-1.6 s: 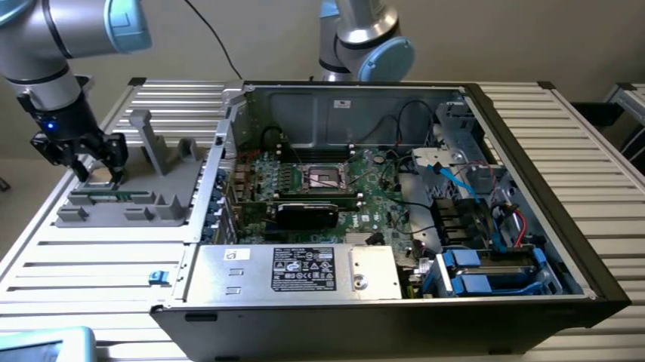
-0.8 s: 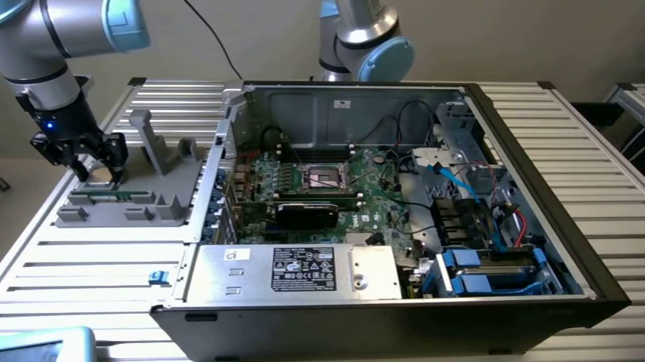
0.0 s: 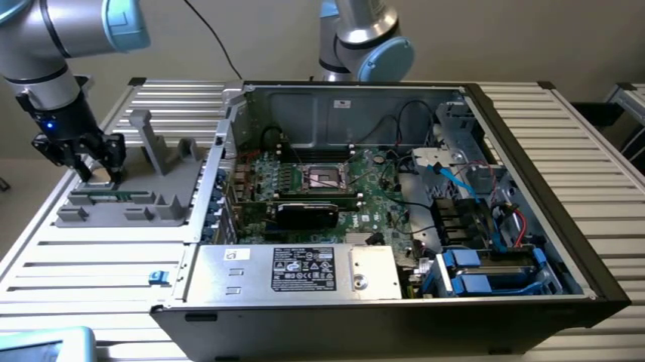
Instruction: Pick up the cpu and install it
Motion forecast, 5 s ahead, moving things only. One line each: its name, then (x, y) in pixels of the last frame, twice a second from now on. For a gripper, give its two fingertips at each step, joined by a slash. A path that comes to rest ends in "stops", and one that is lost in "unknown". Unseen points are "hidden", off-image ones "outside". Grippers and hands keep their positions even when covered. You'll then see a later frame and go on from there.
square silver CPU chip: (100, 177) (99, 176) (98, 173) (93, 165) (87, 156) (81, 147) (75, 136) (72, 125) (71, 114) (74, 104) (81, 97)
gripper: (117, 179)/(88, 179) (115, 179)/(90, 179) (113, 175)/(87, 175) (108, 167)/(81, 167) (102, 158)/(75, 158) (97, 149)/(69, 148) (92, 139)/(63, 139) (89, 129)/(59, 128) (89, 117)/(58, 117) (93, 107)/(61, 106) (99, 101)/(67, 100)

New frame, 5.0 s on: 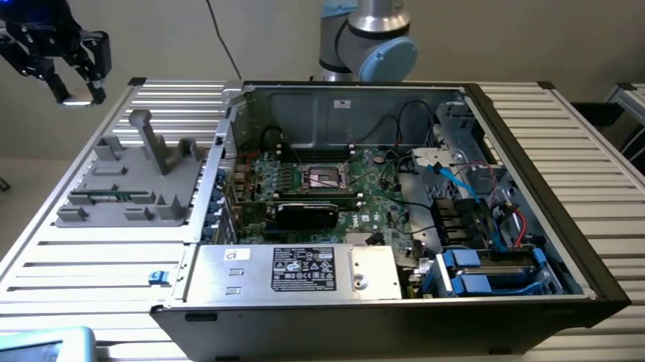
square silver CPU chip: (81, 97) (90, 94) (101, 92) (113, 89) (125, 87) (137, 85) (149, 82) (162, 80) (176, 78) (191, 77) (206, 76)
gripper: (99, 101)/(67, 100) (109, 98)/(76, 98) (121, 96)/(88, 96) (133, 95)/(101, 94) (144, 92)/(112, 91) (156, 89)/(124, 88) (168, 87)/(136, 86) (181, 85)/(149, 84) (195, 83)/(163, 83) (210, 82)/(178, 81) (225, 80)/(193, 79)

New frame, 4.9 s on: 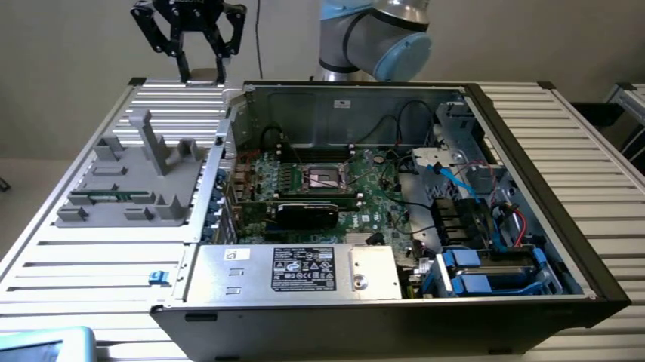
square silver CPU chip: (203, 76) (218, 76) (233, 75) (246, 75) (258, 75) (270, 76) (281, 76) (292, 76) (303, 76) (312, 76) (319, 76)
gripper: (222, 81)/(190, 80) (237, 80)/(205, 79) (252, 80)/(220, 79) (265, 80)/(233, 79) (277, 80)/(246, 79) (287, 80)/(256, 79) (297, 80)/(266, 79) (307, 80)/(276, 79) (319, 81)/(288, 80) (328, 81)/(298, 80) (334, 81)/(303, 80)

